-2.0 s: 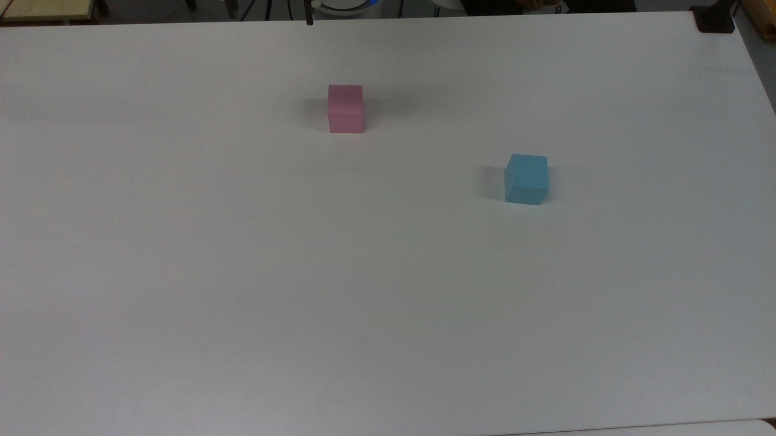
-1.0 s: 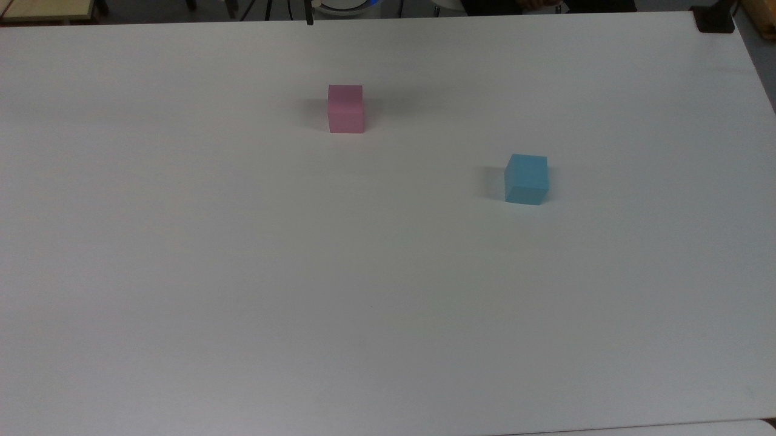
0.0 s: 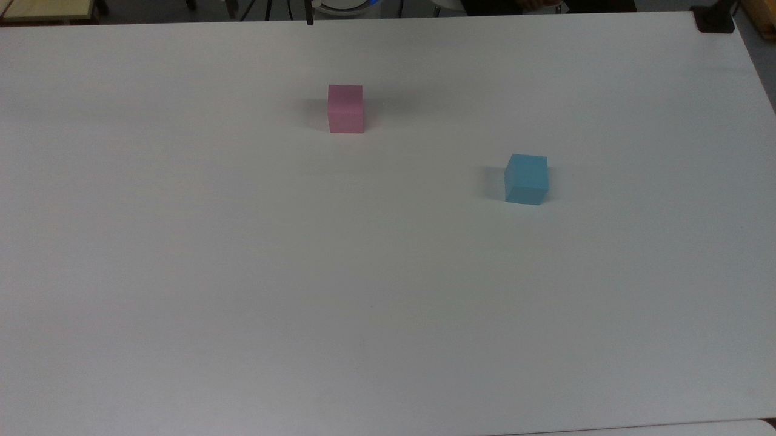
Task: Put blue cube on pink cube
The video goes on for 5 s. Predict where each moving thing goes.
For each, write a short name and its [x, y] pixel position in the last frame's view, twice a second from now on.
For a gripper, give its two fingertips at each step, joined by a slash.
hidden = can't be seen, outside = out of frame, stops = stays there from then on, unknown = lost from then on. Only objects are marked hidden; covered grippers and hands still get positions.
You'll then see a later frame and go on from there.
gripper: [238, 18]/[308, 23] [238, 18]/[308, 23] [238, 18]/[308, 23] [238, 18]/[308, 24] [247, 21]/[316, 25] [247, 22]/[317, 26] [239, 22]/[308, 25] [255, 7]/[323, 8] [366, 42]/[434, 35] [469, 114]/[529, 110] [502, 142]/[558, 143]

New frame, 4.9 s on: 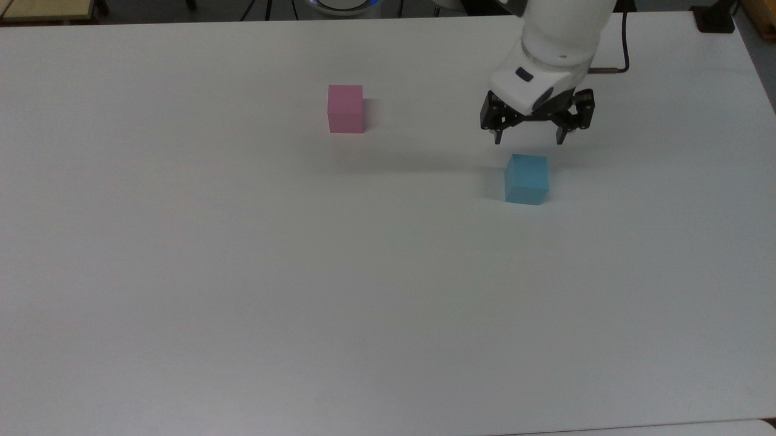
blue cube: [526, 179] [526, 179] [526, 179] [524, 181] [518, 168] [446, 113] [366, 63] [334, 38] [330, 18] [336, 43] [336, 64]
gripper: [501, 139]/[557, 139] [501, 158]/[554, 159] [499, 168]/[550, 171] [507, 178]/[538, 180] [507, 168]/[539, 170] [438, 113]/[474, 118] [343, 60]/[382, 63] [313, 40]/[352, 42] [312, 13]/[348, 15] [322, 46]/[355, 47] [320, 65]/[351, 66]

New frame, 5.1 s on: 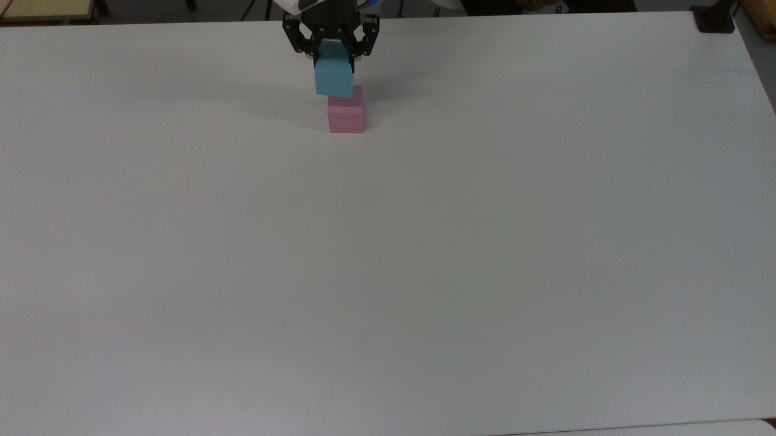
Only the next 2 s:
blue cube: [335, 68] [340, 78] [345, 86] stops
gripper: [319, 68]/[350, 69] [325, 76]/[355, 77] [329, 84]/[362, 85] [310, 73]/[362, 76] outside/[299, 4]

